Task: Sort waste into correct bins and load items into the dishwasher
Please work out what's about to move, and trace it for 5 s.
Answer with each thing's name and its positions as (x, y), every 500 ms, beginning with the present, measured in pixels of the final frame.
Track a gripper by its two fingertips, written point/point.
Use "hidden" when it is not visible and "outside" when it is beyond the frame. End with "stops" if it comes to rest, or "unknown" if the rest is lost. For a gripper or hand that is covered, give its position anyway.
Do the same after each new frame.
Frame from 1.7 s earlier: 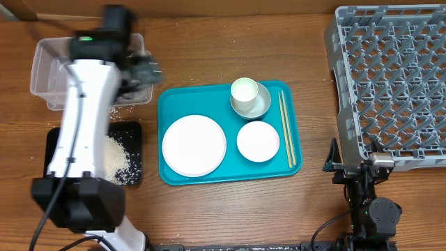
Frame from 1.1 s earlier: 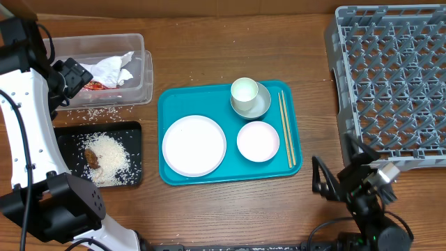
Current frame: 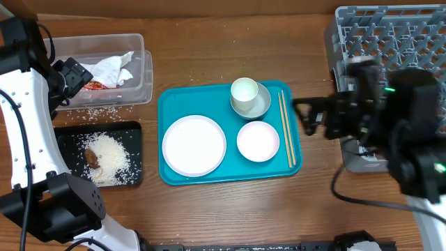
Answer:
robot's right gripper: (290, 105)/(324, 98) (221, 142)/(249, 127) (230, 142)/(254, 140) (238, 145)/(257, 144) (235, 154)/(242, 153) (244, 147)/(244, 147) (315, 63)/(315, 63) outside outside outside outside

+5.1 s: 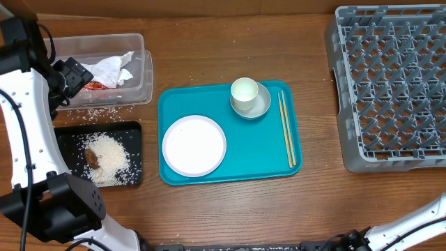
robot's right gripper: outside outside outside outside outside outside (375, 27)/(387, 46) (233, 70)/(261, 68) (221, 95)/(239, 93) (234, 94)/(234, 94) (294, 34)/(294, 34)

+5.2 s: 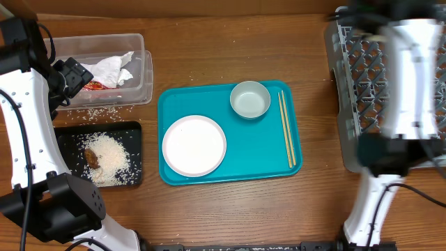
white cup: hidden (445, 75) (435, 80) (433, 80) (434, 79) (437, 82) (438, 90) (439, 97) (439, 102) stops
robot's right gripper: (372, 23)/(373, 23) outside (445, 74)/(445, 74) (443, 74)/(443, 74) (442, 73)/(442, 73) (438, 79)/(440, 85) outside outside (429, 75)/(429, 75) outside outside

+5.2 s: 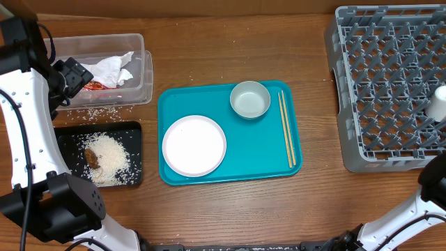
robot's right gripper: outside outside outside outside (346, 35)/(374, 48) (256, 62)/(275, 63) (224, 103)/(241, 100) (236, 105)/(237, 105) (273, 35)/(273, 35) outside outside

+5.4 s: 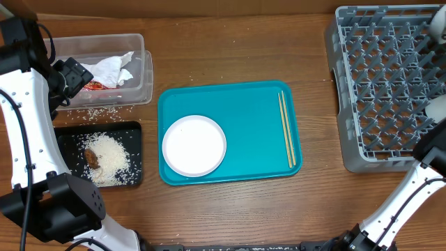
grey bowl: (440, 26) (443, 43) (444, 59) (444, 64) stops
large pinkish-white plate: (194, 146) (194, 146) (194, 146) (194, 146) (194, 146) (194, 146) (194, 146) (194, 146) (197, 145) (228, 124) (302, 66)
robot's right gripper: outside outside outside outside outside (307, 40)/(312, 47) (227, 92)/(258, 89) (210, 136)/(230, 130) (225, 146)/(231, 144) (255, 105)/(255, 105) (386, 23)/(386, 23)

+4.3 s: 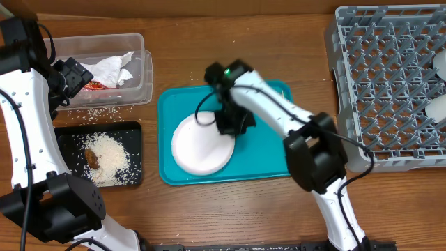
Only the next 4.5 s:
large pinkish-white plate: (203, 143) (277, 86) (352, 28) (362, 27) (358, 34) hidden hidden (358, 29) stops
robot's right gripper: (237, 134)/(237, 134) (341, 31)/(341, 31) (402, 24)/(403, 24) (400, 39)/(400, 39) (369, 27)/(392, 35) (316, 41)/(348, 55) (265, 111)/(290, 111) (271, 125)/(292, 125) (271, 130)/(288, 130) (279, 133)/(279, 133)

